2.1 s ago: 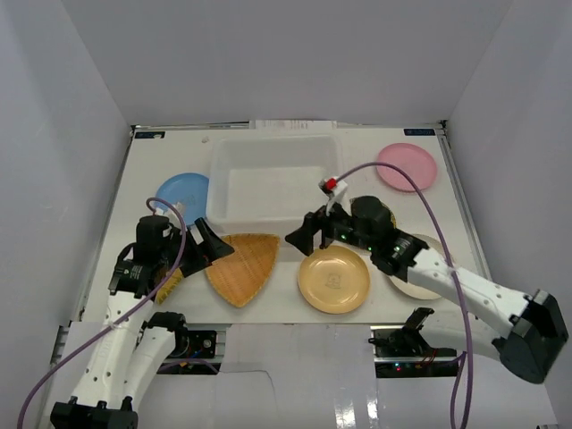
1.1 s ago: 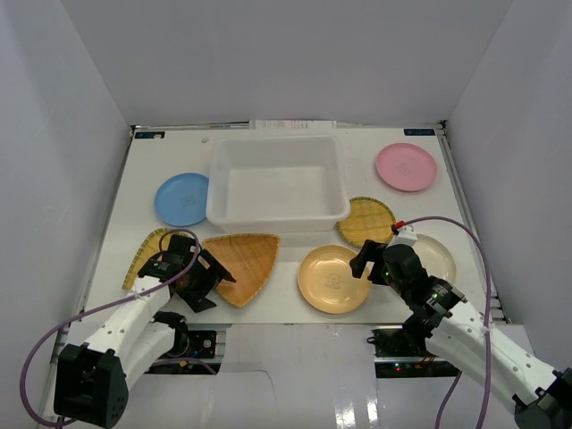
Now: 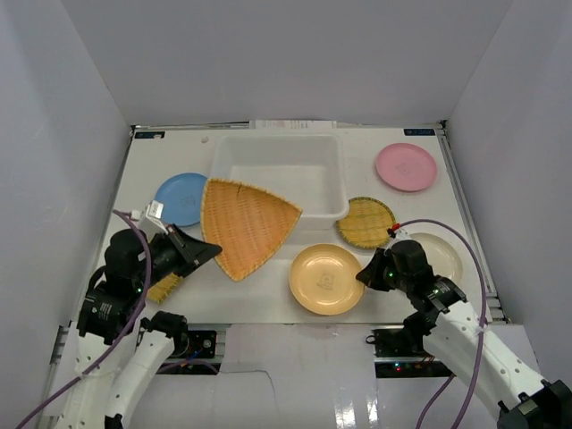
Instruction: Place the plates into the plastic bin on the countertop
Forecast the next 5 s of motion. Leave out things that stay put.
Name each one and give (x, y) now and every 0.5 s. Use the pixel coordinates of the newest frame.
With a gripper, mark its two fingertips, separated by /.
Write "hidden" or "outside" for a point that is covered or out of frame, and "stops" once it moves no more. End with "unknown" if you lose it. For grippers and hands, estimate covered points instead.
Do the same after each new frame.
triangular orange woven plate: (248, 226) (265, 185) stops
orange round plate: (326, 279) (312, 202) (285, 184) (267, 189) (265, 189) (263, 189) (260, 189) (254, 188) stops
blue plate: (184, 199) (184, 199) (184, 199) (185, 196) (188, 178) (221, 168) (256, 168) (251, 184) stops
round bamboo plate: (366, 223) (366, 223) (366, 223) (366, 223) (366, 223) (377, 210) (369, 183) (297, 184) (279, 198) stops
robot's left gripper: (220, 247)/(221, 247) (244, 198)/(248, 195) (177, 167)/(193, 148) (155, 213)/(166, 196) (168, 196)/(168, 196) (149, 147)/(149, 147) (234, 187)/(241, 181) (204, 170)/(222, 158) (225, 236)/(236, 231) (270, 246)/(285, 247) (304, 272)/(325, 276)
robot's right gripper: (358, 276)/(358, 276) (350, 197)/(350, 197) (309, 175)/(319, 175) (331, 183)/(349, 183) (387, 221)/(412, 233) (384, 221)/(388, 223) (417, 173)/(418, 174) (305, 173)/(321, 176) (419, 169)/(435, 186) (421, 192)/(421, 192) (419, 165)/(436, 182)

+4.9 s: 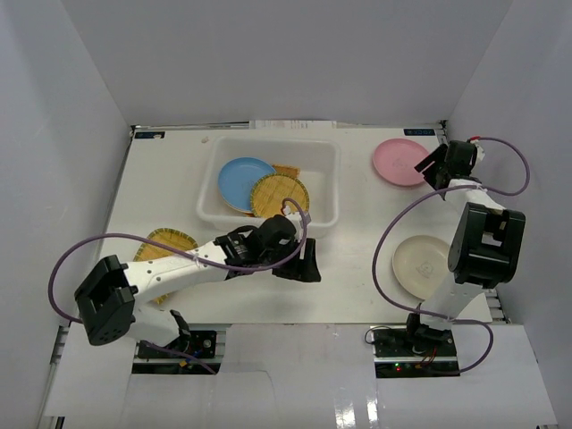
white plastic bin: (269, 186) (269, 186) (242, 190) (214, 202) (206, 206) (231, 197) (256, 187) (263, 184) stops
triangular orange woven plate: (265, 187) (265, 187) (242, 192) (208, 205) (196, 211) (220, 203) (245, 195) (251, 193) stops
orange round plate: (251, 188) (251, 188) (229, 193) (196, 211) (183, 220) (208, 211) (234, 203) (240, 200) stops
blue plate: (248, 184) (248, 184) (227, 191) (195, 209) (182, 217) (208, 209) (233, 201) (240, 198) stops
round bamboo plate: (280, 198) (280, 198) (270, 199) (240, 209) (229, 212) (252, 201) (274, 191) (281, 188) stops
pink plate: (402, 162) (397, 162) (330, 137) (321, 126) (315, 123) (313, 136) (311, 148) (305, 161) (302, 164) stops
cream plate: (428, 268) (428, 268) (428, 268) (428, 268) (428, 268) (428, 268) (428, 268) (428, 268) (428, 268) (428, 274) (408, 247)
oblong bamboo tray: (164, 264) (164, 264) (152, 267) (132, 282) (119, 292) stops
robot's left gripper: (300, 273)/(320, 277) (318, 275)/(340, 281) (326, 279)/(347, 286) (323, 275)/(345, 283) (277, 196)/(301, 200) (240, 176)/(268, 176) (244, 182)/(272, 180) (270, 196)/(292, 193) (351, 253)/(373, 257) (397, 264)/(401, 265) (383, 228)/(383, 228)
robot's right gripper: (420, 168)/(434, 183) (419, 177)/(420, 177) (360, 138)/(361, 138) (374, 146)/(374, 146) (311, 133)/(311, 133) (247, 178)/(247, 178) (331, 149)/(331, 149) (309, 146)/(329, 144) (431, 106)/(448, 112) (408, 134)/(426, 138) (438, 116)/(465, 118)

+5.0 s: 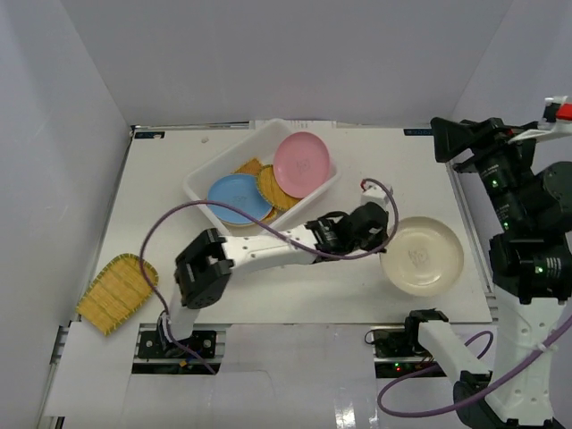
cream plate: (421, 256) (279, 155) (272, 183) stops
oblong bamboo tray: (118, 292) (118, 292) (118, 292) (118, 292) (118, 292) (119, 293) (130, 293) (158, 276) (186, 260) (194, 255) (194, 255)
robot's left gripper: (386, 238)/(386, 238) (241, 164)/(246, 163) (178, 128)/(206, 113) (134, 167)/(153, 162) (175, 183)/(196, 182) (171, 192)/(193, 192) (151, 183)/(175, 183) (188, 180)/(214, 174) (168, 223)/(193, 207) (166, 264)/(190, 242) (155, 271)/(170, 246)
robot's right gripper: (435, 117)/(462, 119) (375, 155)/(391, 154) (239, 241)/(251, 232) (148, 261)/(170, 244) (157, 276)/(177, 262) (157, 273)/(160, 272) (155, 252)/(156, 252) (263, 136)/(263, 136) (239, 227)/(240, 226) (262, 211)/(271, 204) (286, 216)/(295, 209)

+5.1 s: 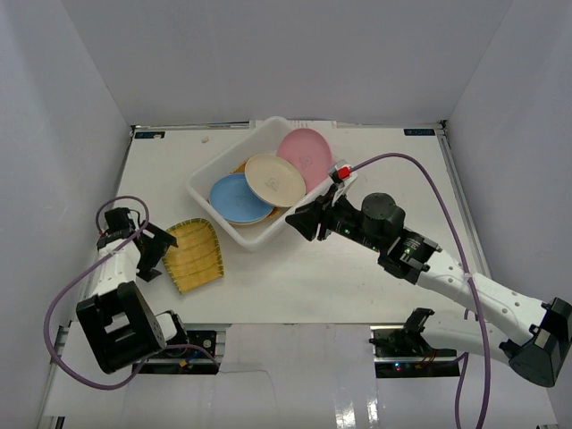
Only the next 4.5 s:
orange round plate: (242, 199) (248, 191) (248, 189) (248, 189) (248, 189) (248, 190) (247, 190) hidden hidden hidden
pink plate: (304, 161) (313, 159) (315, 158) (315, 158) (311, 151) (309, 122) (285, 142) (266, 178) (256, 182) (256, 182)
cream plate: (275, 181) (282, 177) (283, 177) (283, 177) (270, 177) (247, 184) stops
oblong bamboo tray: (194, 255) (193, 234) (158, 221) (193, 164) (257, 166) (281, 176) (269, 180) (256, 183) stops
robot's left gripper: (160, 271)/(175, 246) (176, 241)/(176, 241) (135, 242)/(135, 242) (151, 156)/(151, 156) (243, 171)/(244, 170) (258, 174)/(259, 174) (231, 176)/(239, 170) (198, 162)/(221, 149) (197, 175)/(222, 169) (186, 195)/(211, 201)
robot's right gripper: (286, 217)/(295, 210) (279, 222)/(287, 214) (277, 204)/(290, 194) (325, 155)/(347, 154) (334, 141)/(335, 141) (344, 97)/(344, 97) (322, 102)/(322, 102) (288, 167)/(299, 166) (316, 145)/(343, 139) (379, 191)/(407, 188)

